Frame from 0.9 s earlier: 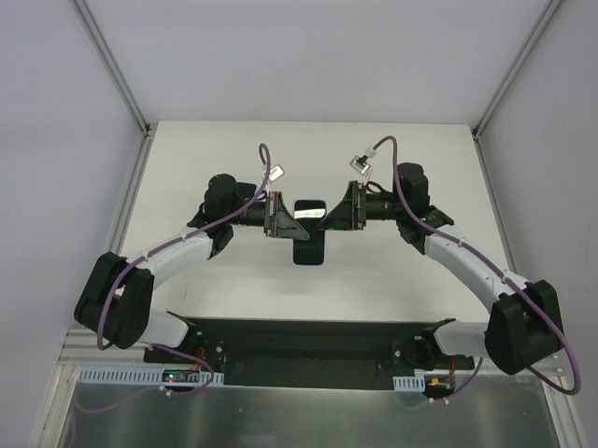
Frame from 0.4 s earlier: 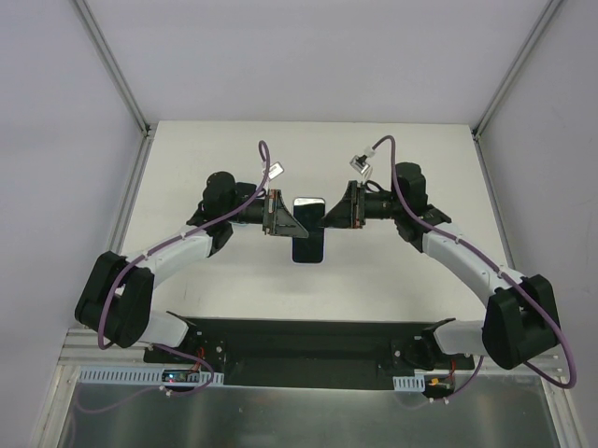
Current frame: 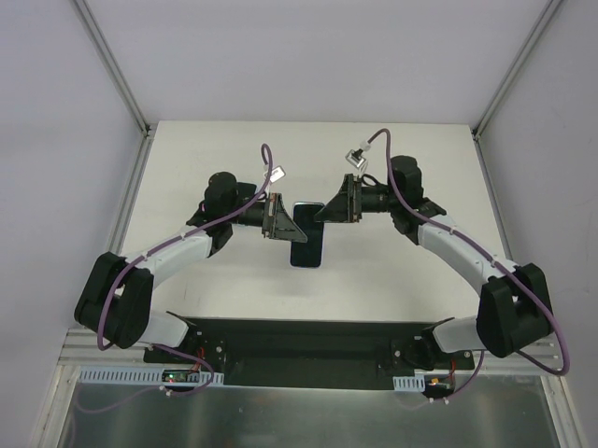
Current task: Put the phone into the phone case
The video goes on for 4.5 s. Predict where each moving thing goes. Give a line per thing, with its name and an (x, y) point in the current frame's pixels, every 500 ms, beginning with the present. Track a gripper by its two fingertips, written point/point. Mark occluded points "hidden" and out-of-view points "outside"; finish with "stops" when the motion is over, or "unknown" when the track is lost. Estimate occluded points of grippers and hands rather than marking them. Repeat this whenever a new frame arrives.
black phone in lavender case: (307, 234) (306, 233) (304, 229) (288, 220) (277, 211) stops
robot's left gripper: (307, 236)/(307, 236) (305, 234)/(307, 234) (270, 213)/(292, 221) (225, 211)/(257, 222) (223, 213)/(255, 225) (223, 214)/(255, 225) (224, 214)/(256, 225) (234, 210)/(263, 222) (242, 220)/(267, 233) (244, 220)/(268, 233)
robot's right gripper: (314, 218)/(317, 219) (314, 219)/(315, 219) (313, 214)/(313, 214) (298, 198)/(299, 199) (284, 197)/(285, 198) (289, 188)/(299, 196) (312, 189)/(333, 193) (341, 229)/(364, 227) (355, 233)/(379, 229) (356, 234)/(380, 231)

